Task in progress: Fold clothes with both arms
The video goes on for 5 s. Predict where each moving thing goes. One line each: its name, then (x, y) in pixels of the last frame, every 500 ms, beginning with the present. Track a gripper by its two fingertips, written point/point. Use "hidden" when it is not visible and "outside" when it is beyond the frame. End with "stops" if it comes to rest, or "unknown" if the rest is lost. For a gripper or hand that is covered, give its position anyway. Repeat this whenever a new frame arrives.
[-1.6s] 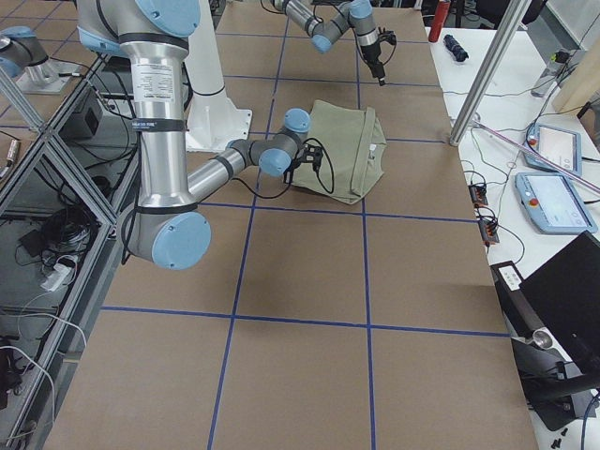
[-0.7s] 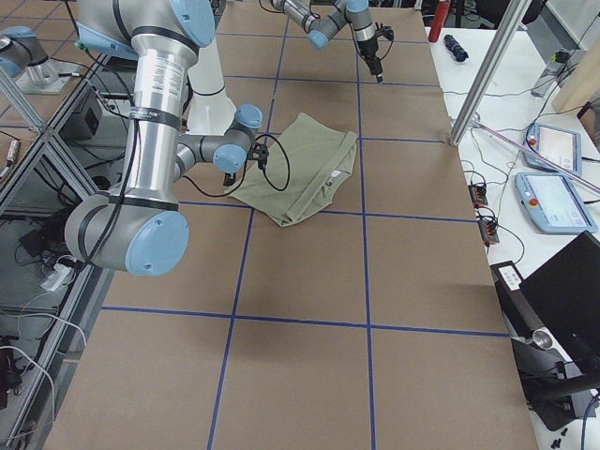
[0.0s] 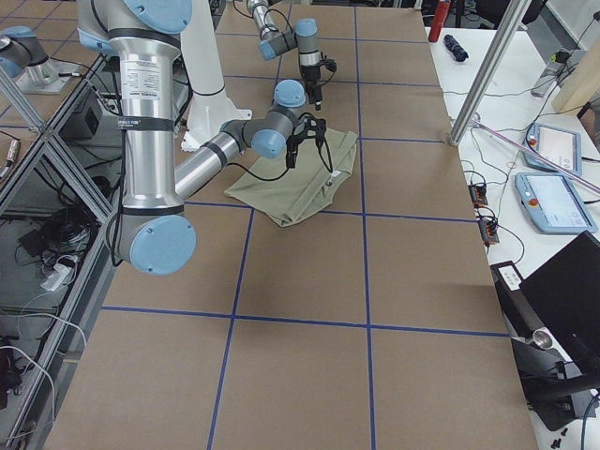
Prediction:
olive green shirt: (300, 170) (300, 170) (300, 170) (305, 164) (311, 158) (317, 151) (328, 148) (340, 146) (348, 144) stops
robot's left gripper: (311, 105)/(317, 111) (289, 117)/(295, 124) (296, 116)/(303, 122) (298, 118)/(303, 123) (306, 118)/(306, 119) (333, 105)/(333, 105) (362, 105)/(363, 105) (387, 111)/(387, 112) (397, 116)/(398, 116) (401, 106)/(404, 113) (390, 96)/(392, 104)
robot's right gripper: (296, 144)/(293, 166) (307, 140)/(304, 163) (307, 140)/(304, 163) (308, 140)/(304, 163) (308, 140)/(304, 163) (308, 140)/(304, 163) (308, 141)/(304, 164) (308, 142)/(304, 164) (309, 141)/(305, 164) (313, 141)/(309, 163) (320, 145)/(317, 167)

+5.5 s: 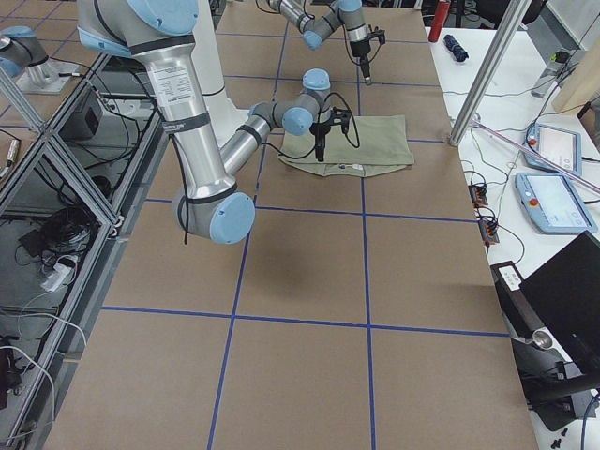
robot's left gripper: (369, 79)/(369, 86) (360, 72)/(360, 79) stops
robot's right gripper: (322, 143)/(320, 161) (311, 140)/(312, 156) (295, 146)/(298, 159) (290, 153)/(294, 165) (288, 155)/(292, 167) (290, 161)/(294, 174) (292, 169)/(297, 182) (305, 150)/(310, 163) (311, 149)/(316, 161) (307, 155)/(313, 167) (306, 158)/(311, 170)

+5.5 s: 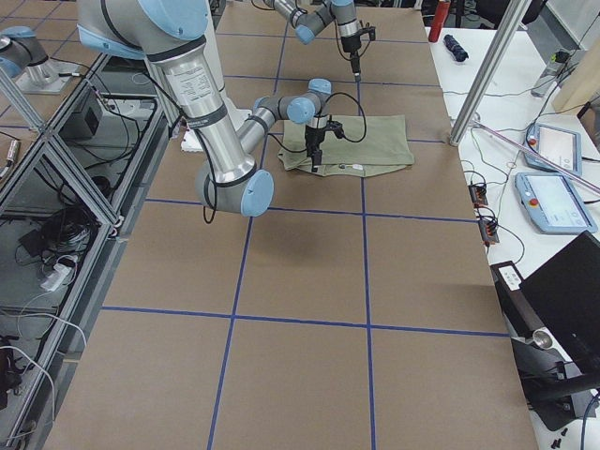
robot's right gripper: (308, 160)/(313, 172) (311, 162)/(316, 174) (311, 164)/(316, 176) (314, 177)/(319, 189) (319, 173)/(324, 186) (343, 156)/(349, 169) (358, 158)/(365, 171) (357, 161)/(364, 174) (358, 163)/(365, 177) (364, 170)/(371, 183) (371, 178)/(379, 192)

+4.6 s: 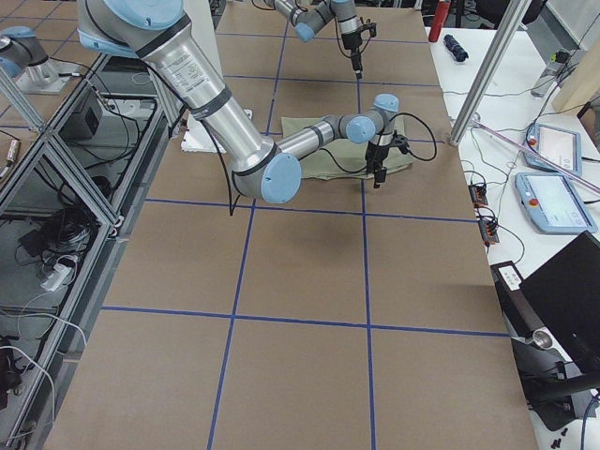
robot's left gripper: (360, 72)/(359, 79) (361, 72)/(360, 78) (361, 71)/(361, 78) (361, 71)/(361, 78) (362, 71)/(361, 78) (362, 71)/(361, 78) (362, 72)/(361, 78) (342, 81)/(343, 85) (303, 102)/(308, 106) (285, 111)/(291, 118) (284, 113)/(290, 121)
robot's right gripper: (368, 173)/(375, 187) (375, 173)/(382, 187) (380, 157)/(387, 170) (382, 158)/(390, 171) (388, 162)/(396, 174) (398, 170)/(407, 182) (404, 169)/(414, 182) (388, 160)/(397, 175) (352, 160)/(358, 177) (330, 149)/(334, 166) (327, 150)/(331, 167)

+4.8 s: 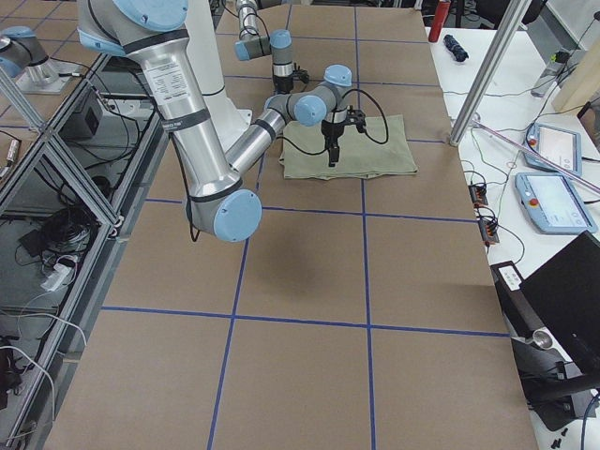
robot's right gripper: (327, 149)/(331, 166) (326, 150)/(330, 167) (326, 150)/(331, 167) (326, 151)/(330, 168) (326, 151)/(330, 168) (320, 147)/(321, 164) (301, 139)/(296, 154) (290, 141)/(281, 155) (289, 150)/(278, 163) (290, 155)/(279, 168) (289, 155)/(278, 169)

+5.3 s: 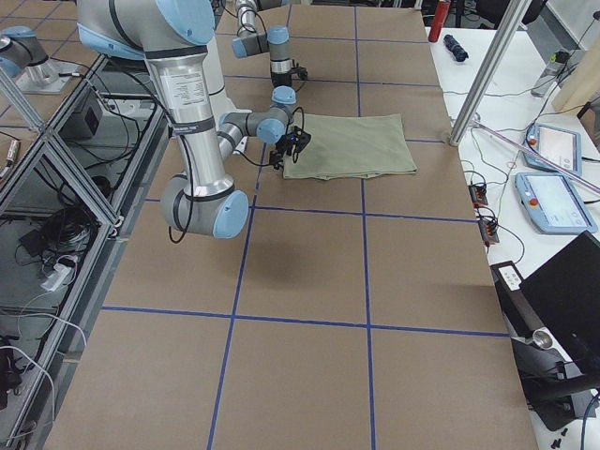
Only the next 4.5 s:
olive green shirt: (347, 147) (346, 147) (345, 147) (344, 145) (335, 142) (328, 139) (325, 139) (333, 139) (339, 139) (344, 140)
robot's left gripper: (286, 117)/(286, 117) (286, 117)/(286, 117) (286, 117)/(286, 117) (286, 117)/(286, 117) (281, 110)/(281, 110) (265, 100)/(265, 100) (273, 95)/(273, 95) (313, 94)/(313, 94) (338, 98)/(338, 98) (347, 100)/(347, 100)
robot's right gripper: (288, 156)/(277, 169) (286, 159)/(278, 169) (283, 159)/(279, 164) (283, 154)/(283, 155) (281, 145)/(281, 146) (265, 124)/(264, 125) (276, 123)/(275, 124) (310, 126)/(309, 127) (343, 133)/(342, 134) (358, 136)/(358, 136)

